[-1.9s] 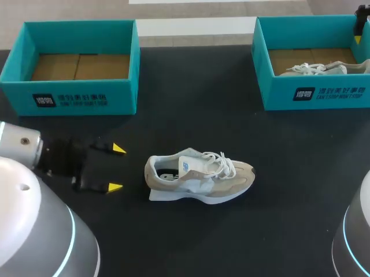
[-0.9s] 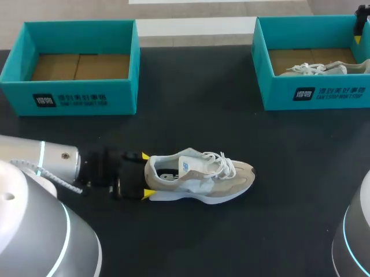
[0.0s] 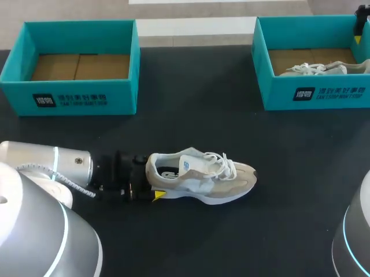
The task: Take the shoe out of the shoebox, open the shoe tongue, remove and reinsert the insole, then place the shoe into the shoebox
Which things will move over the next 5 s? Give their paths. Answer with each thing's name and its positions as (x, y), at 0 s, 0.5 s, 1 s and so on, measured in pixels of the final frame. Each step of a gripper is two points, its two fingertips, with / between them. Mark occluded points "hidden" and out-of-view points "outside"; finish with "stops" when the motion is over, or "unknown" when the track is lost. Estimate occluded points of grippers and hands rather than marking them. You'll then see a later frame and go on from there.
beige and white sneaker: (200, 178) (198, 178) (196, 178) (195, 178) (195, 178) (195, 179) (195, 179) (195, 179) stops
robot's left gripper: (162, 169)/(164, 195) (160, 172)/(163, 197) (155, 177)/(159, 201) (154, 177)/(157, 201) (152, 172)/(156, 199) (154, 172)/(157, 200) (158, 172)/(162, 199) (160, 174)/(162, 198) (157, 173)/(158, 196) stops

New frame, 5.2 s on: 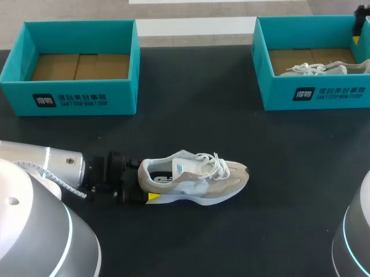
robot's right gripper: (357, 45)/outside (310, 54)/(342, 55) (280, 70)/(313, 72) (279, 72)/(312, 73) (254, 90)/(288, 90) (202, 121)/(236, 123) (195, 124)/(229, 125) (182, 148)/(216, 147) (171, 159)/(204, 156) (164, 174)/(197, 169) (170, 178)/(199, 169)

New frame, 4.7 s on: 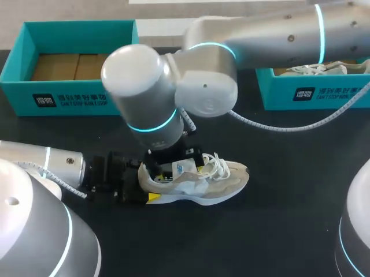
robot's right gripper: (165, 179)/(196, 172) (175, 178)/(204, 168) (192, 172)/(201, 169) (211, 164)/(212, 164) (233, 165)/(234, 165) (233, 171)/(244, 172) (226, 158)/(251, 160) (209, 137)/(242, 136) (184, 132)/(208, 121) (181, 137)/(183, 136) (180, 135)/(180, 135)

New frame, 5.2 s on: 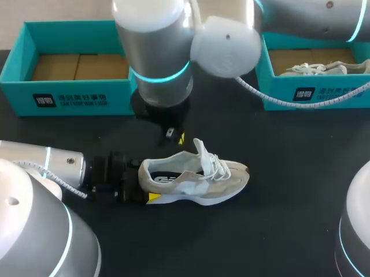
black insole with white logo: (193, 182) (193, 182) (193, 182) (193, 182) (193, 182) (192, 179) (188, 174) (177, 167) (170, 163) stops
robot's right gripper: (178, 144)/(178, 144) (164, 168)/(164, 168) (179, 179)/(179, 179) (180, 182)/(184, 170) (179, 185)/(180, 182) (183, 179)/(183, 179) (187, 161)/(187, 160) (169, 154)/(169, 153) (160, 151)/(161, 148) (156, 162)/(166, 143) (149, 157)/(161, 138)

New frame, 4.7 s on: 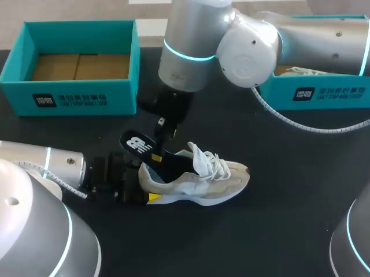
black insole with white logo: (168, 163) (168, 163) (168, 163) (167, 163) (166, 162) (165, 162) (161, 144) (157, 126) (155, 115) (153, 106) (151, 97)
robot's right gripper: (157, 162)/(168, 141) (147, 155)/(159, 138) (155, 154)/(161, 143) (154, 157)/(157, 150) (150, 159)/(150, 155) (146, 156)/(146, 155) (136, 125)/(136, 125) (140, 106)/(140, 105) (140, 98)/(140, 98) (135, 77)/(135, 77) (141, 70)/(141, 71)

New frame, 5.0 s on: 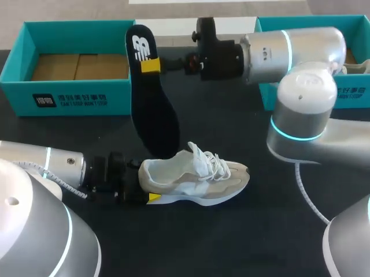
black insole with white logo: (151, 97) (164, 99) (176, 102) (184, 116) (192, 130) (195, 137) stops
robot's left gripper: (158, 174)/(160, 198) (158, 174)/(160, 198) (158, 174)/(160, 198) (158, 174)/(160, 198) (158, 174)/(160, 198) (158, 174)/(160, 198) (158, 174)/(160, 198) (158, 174)/(159, 198) (153, 170)/(155, 197) (149, 168)/(152, 195) (147, 166)/(149, 195)
robot's right gripper: (141, 70)/(141, 71) (148, 70)/(148, 70) (160, 77)/(160, 77) (176, 90)/(176, 90) (181, 105)/(181, 105) (181, 109)/(182, 109) stops

